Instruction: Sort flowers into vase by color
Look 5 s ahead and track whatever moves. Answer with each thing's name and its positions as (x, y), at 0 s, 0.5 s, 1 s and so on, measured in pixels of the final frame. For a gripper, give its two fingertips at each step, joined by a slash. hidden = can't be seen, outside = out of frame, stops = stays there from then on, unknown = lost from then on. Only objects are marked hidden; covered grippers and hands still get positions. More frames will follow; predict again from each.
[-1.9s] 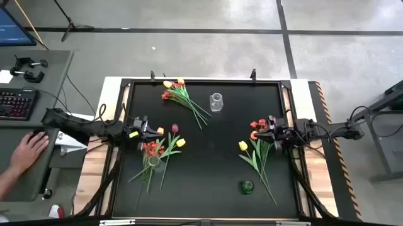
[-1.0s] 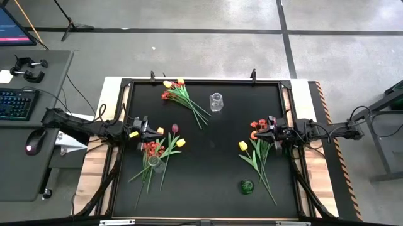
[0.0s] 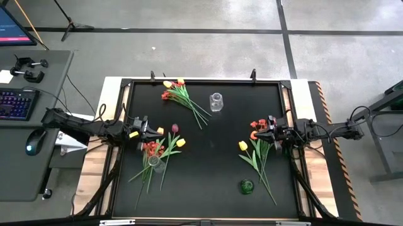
yellow tulip: (159, 159) (159, 159) (159, 159) (159, 159) (159, 159) (159, 159) (159, 159) (159, 159) (159, 159) (160, 158) (166, 149)
left gripper: (162, 136)/(162, 134) (162, 136)/(162, 134) (162, 136)/(162, 134) (151, 118)/(150, 116) (157, 116)/(157, 112) (176, 131)/(174, 124) (176, 138)/(173, 131) (177, 145)/(172, 138) (177, 148)/(172, 143) (176, 146)/(174, 144) (181, 140)/(179, 138)

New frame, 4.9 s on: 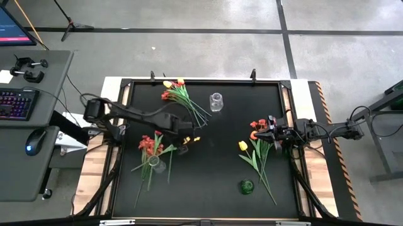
yellow tulip: (162, 153) (181, 134) (200, 116) (208, 73) (217, 77) (216, 87) (210, 87) stops
purple tulip: (172, 149) (176, 148) (181, 148) stops
left gripper: (179, 144)/(177, 142) (190, 125)/(189, 123) (201, 107)/(200, 104) (208, 67)/(207, 64) (219, 71)/(218, 68) (218, 82)/(217, 78) (208, 87)/(207, 81) (190, 100)/(190, 91) (186, 96)/(189, 88) (182, 95)/(186, 88) (177, 96)/(183, 89)

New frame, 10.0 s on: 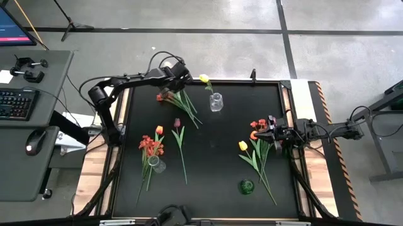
yellow tulip: (181, 93) (183, 95) (178, 64) (199, 56) (220, 49) (211, 47) (205, 48) (208, 59) (210, 63) (212, 69) (212, 73)
left gripper: (177, 90)/(179, 89) (182, 92)/(184, 92) (181, 73)/(183, 72) (202, 68)/(203, 66) (224, 62)/(223, 60) (216, 59)/(215, 57) (209, 58)/(209, 57) (212, 68)/(212, 66) (212, 70)/(212, 68) (213, 78)/(212, 76) (213, 82)/(213, 80)

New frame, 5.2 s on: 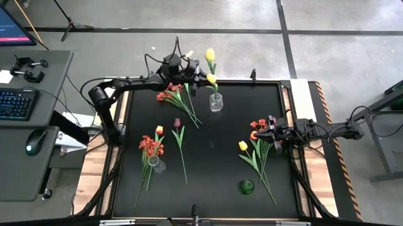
yellow tulip: (212, 75) (210, 75) (209, 89) (209, 83) stops
left gripper: (213, 83)/(213, 81) (210, 87)/(210, 77) (205, 90)/(204, 79) (194, 76)/(193, 68) (188, 91)/(187, 83) (183, 101)/(181, 93) (182, 100)/(179, 93) (178, 101)/(175, 94) (173, 104)/(171, 97) (172, 103)/(169, 95) (171, 102)/(168, 94)
right gripper: (254, 136)/(254, 134) (254, 136)/(254, 134) (254, 136)/(254, 134) (254, 136)/(254, 134) (254, 136)/(254, 134) (266, 122)/(267, 119) (257, 122)/(259, 115) (250, 137)/(254, 130) (244, 155)/(251, 149) (245, 154)/(249, 150) (246, 153)/(247, 151)

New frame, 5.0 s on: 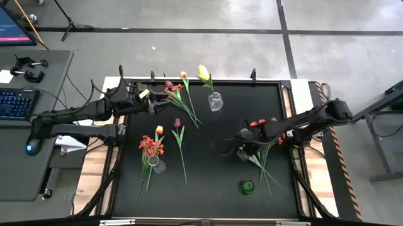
yellow tulip: (260, 166) (229, 94) (226, 72) (226, 73) (226, 74) (225, 81) (227, 84) (225, 91) (224, 95) (221, 91) (215, 83)
right gripper: (246, 153)/(247, 151) (228, 87)/(229, 85) (225, 66)/(227, 63) (225, 67)/(226, 65) (224, 69)/(226, 67) (224, 82)/(220, 74) (226, 84)/(224, 79) (225, 94)/(223, 89) (230, 102)/(228, 95) (244, 111)/(243, 104) (251, 121)/(251, 114)

